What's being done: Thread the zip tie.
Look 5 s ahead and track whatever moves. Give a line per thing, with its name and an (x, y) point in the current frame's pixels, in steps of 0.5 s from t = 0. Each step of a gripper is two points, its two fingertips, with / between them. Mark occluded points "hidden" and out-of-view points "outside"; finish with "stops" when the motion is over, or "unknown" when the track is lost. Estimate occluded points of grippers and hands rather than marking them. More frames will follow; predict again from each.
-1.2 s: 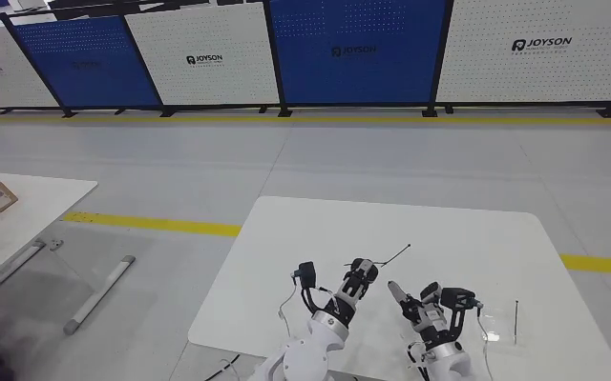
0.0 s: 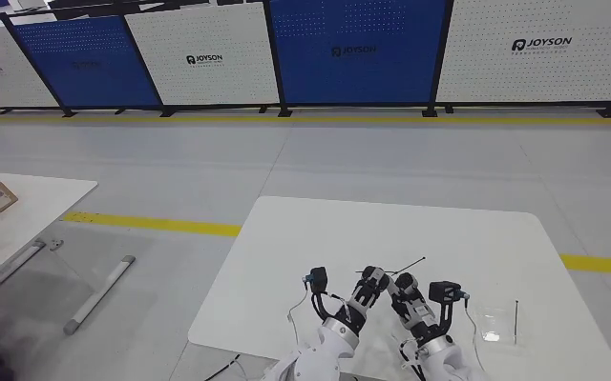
robot's right gripper: (383, 276)/(400, 276) (385, 275)/(401, 274) (386, 274)/(399, 273) (390, 273)/(391, 273) (388, 275)/(388, 275) (390, 275)/(392, 275) (385, 276)/(397, 275) (387, 274)/(399, 273) (393, 273)/(393, 273) (386, 277)/(386, 277) (385, 279)/(385, 279)

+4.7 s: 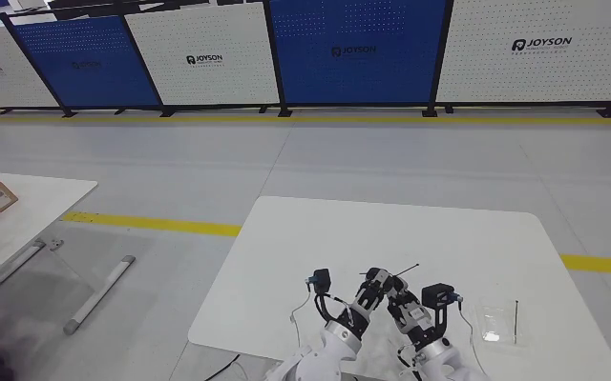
black zip tie: (390, 274) (385, 274) (381, 273) (379, 275) (376, 277) (376, 273) (368, 264) (361, 261) (357, 259) (345, 257) (339, 255)
robot's left gripper: (387, 268)/(387, 268) (387, 267)/(387, 267) (384, 266)/(384, 266) (384, 268)/(384, 268) (384, 270)/(384, 270) (381, 267)/(381, 267) (372, 257)/(372, 257) (364, 255)/(364, 254) (360, 253)/(360, 253) (348, 251)/(348, 251) (341, 249)/(341, 249)
robot's right gripper: (385, 278)/(386, 278) (385, 280)/(385, 280) (386, 282)/(386, 282) (385, 282)/(385, 282) (384, 282)/(385, 282) (383, 282)/(386, 281) (383, 288)/(417, 280) (405, 283)/(436, 280) (413, 280)/(442, 279) (477, 269)/(492, 278) (520, 271)/(525, 285)

